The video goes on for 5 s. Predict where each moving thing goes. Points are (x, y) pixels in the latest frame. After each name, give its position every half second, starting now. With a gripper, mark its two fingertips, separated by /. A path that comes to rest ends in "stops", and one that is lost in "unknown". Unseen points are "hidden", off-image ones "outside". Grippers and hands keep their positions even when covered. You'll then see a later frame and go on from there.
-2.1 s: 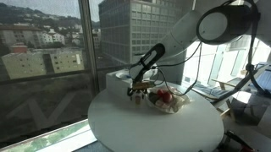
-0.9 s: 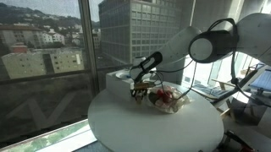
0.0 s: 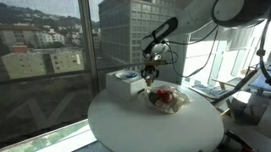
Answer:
small yellowish bottle: (149, 81) (159, 88) (160, 89) (161, 88) (162, 88) (165, 88) (165, 89) stops
gripper: (153, 83)/(147, 83) (163, 90)/(157, 90) (162, 92)/(156, 92) (164, 91)/(158, 92) (165, 88)/(160, 89) (168, 88)/(162, 88) (169, 92)/(163, 92) (173, 87)/(162, 87) (162, 87)/(151, 86) (155, 92)/(144, 92) (153, 94)/(143, 95)

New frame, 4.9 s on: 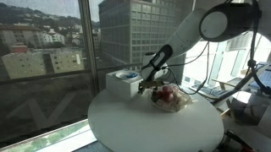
white plastic bag of fruit: (171, 99) (171, 99) (172, 99) (173, 99) (171, 98) (166, 98) (164, 102) (162, 106) (161, 108) stops
gripper: (153, 94)/(143, 94) (153, 96)/(145, 96) (152, 98)/(150, 98) (153, 99)/(153, 99) (150, 92)/(150, 92) (157, 81)/(157, 81) (157, 102)/(157, 102) (162, 100)/(156, 99) (179, 84)/(165, 85) (188, 96)/(175, 98) (190, 102)/(178, 104)

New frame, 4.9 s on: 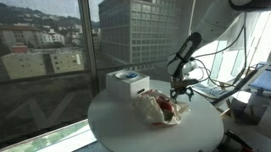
gripper: (190, 101)/(177, 103) (192, 101)/(179, 103) (195, 101)/(182, 103) (192, 107)/(179, 110) (190, 109)/(177, 111) (193, 109)/(180, 111) (191, 108)/(178, 110) (189, 111)/(181, 111) (186, 111)/(185, 111) (193, 112)/(193, 112) (202, 103)/(202, 103)

